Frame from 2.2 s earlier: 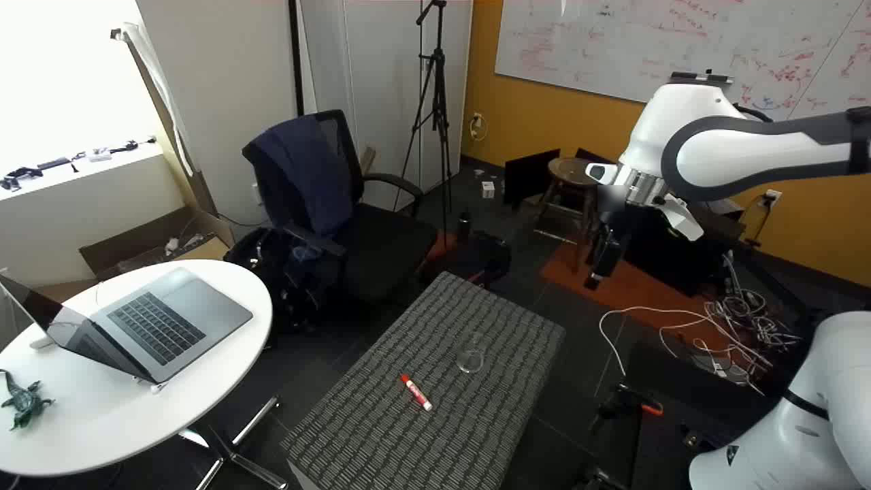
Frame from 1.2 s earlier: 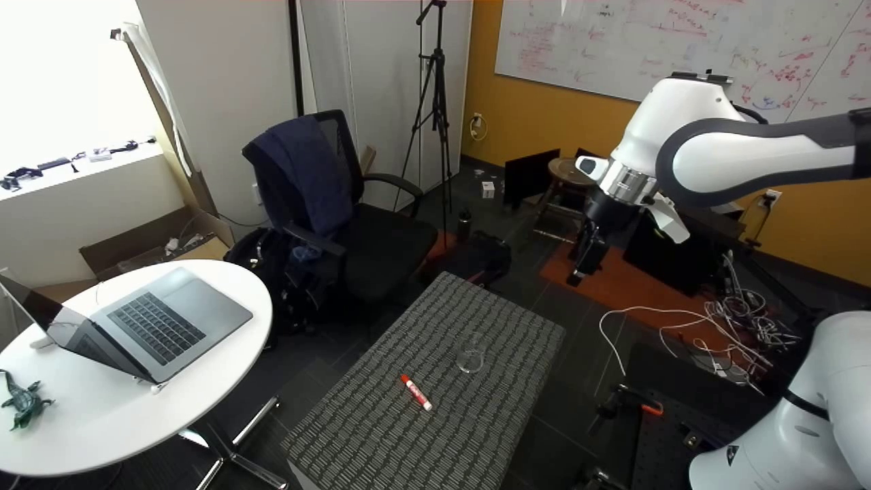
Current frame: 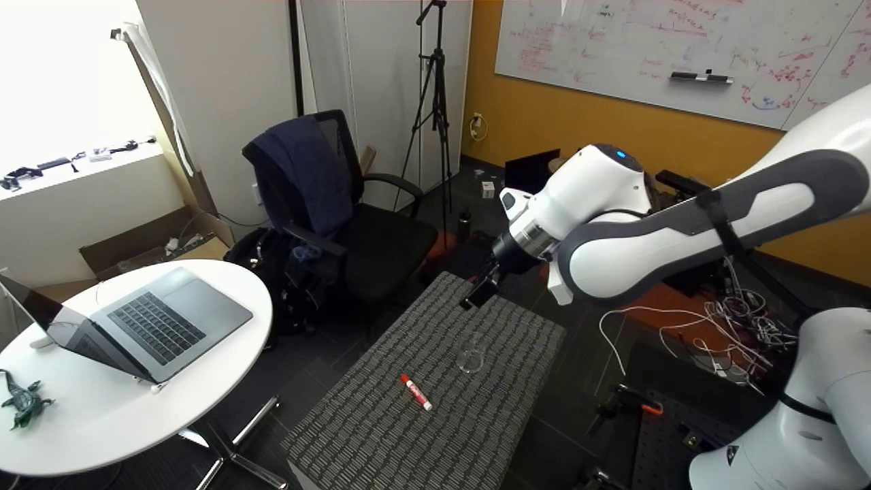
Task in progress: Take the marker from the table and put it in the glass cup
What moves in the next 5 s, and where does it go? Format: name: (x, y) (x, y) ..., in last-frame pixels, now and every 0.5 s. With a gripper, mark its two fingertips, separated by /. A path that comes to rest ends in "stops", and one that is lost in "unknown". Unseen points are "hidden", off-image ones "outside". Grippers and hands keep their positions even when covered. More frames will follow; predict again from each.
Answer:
gripper: (479, 277)/(464, 304) (450, 300)/(431, 327) (433, 323)/(412, 349) (441, 346)/(419, 372) (445, 353)/(423, 377) (448, 350)/(424, 374) (445, 352)/(421, 374) (441, 365)/(416, 387) (439, 373)/(415, 394) (436, 378)/(412, 399) (432, 378)/(408, 398)

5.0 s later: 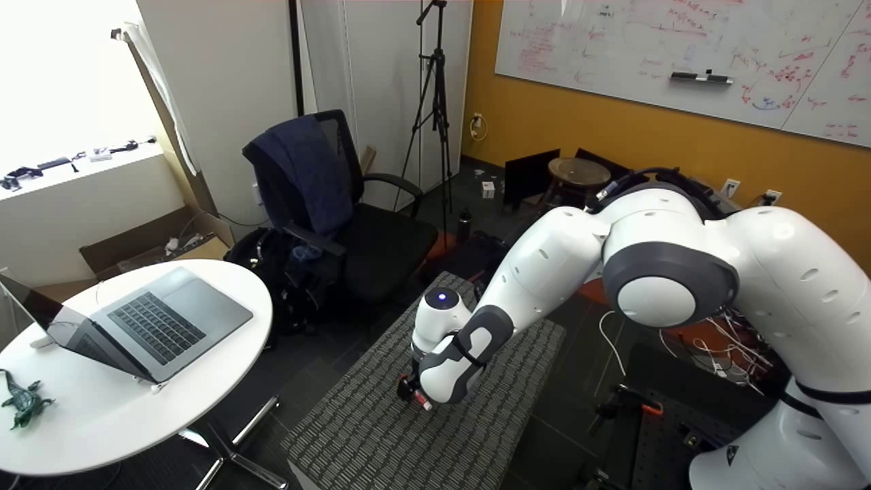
gripper: (432, 378)/(408, 398) (430, 380)/(408, 398) (428, 378)/(406, 396) (425, 379)/(403, 397) (422, 388)/(404, 403) (415, 391)/(410, 396) (412, 385)/(407, 389) (415, 363)/(410, 367) (425, 343)/(419, 346) (438, 332)/(432, 334) (452, 330)/(445, 330)

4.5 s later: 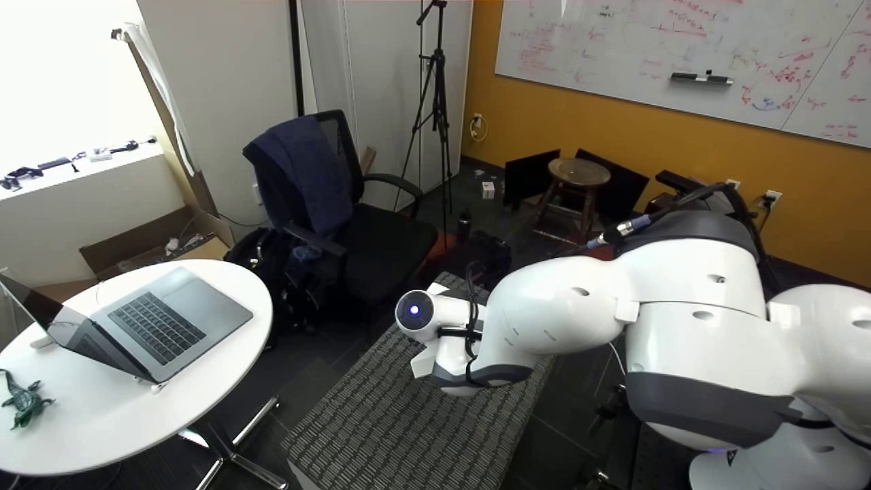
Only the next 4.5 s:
gripper: (439, 332)/(433, 334) (453, 329)/(446, 330) (467, 323)/(460, 323) (476, 322)/(470, 322) (481, 321)/(475, 321) (476, 320)/(466, 320) (480, 321)/(454, 320) (483, 313)/(453, 312) (487, 308)/(456, 307) (486, 304)/(454, 306)

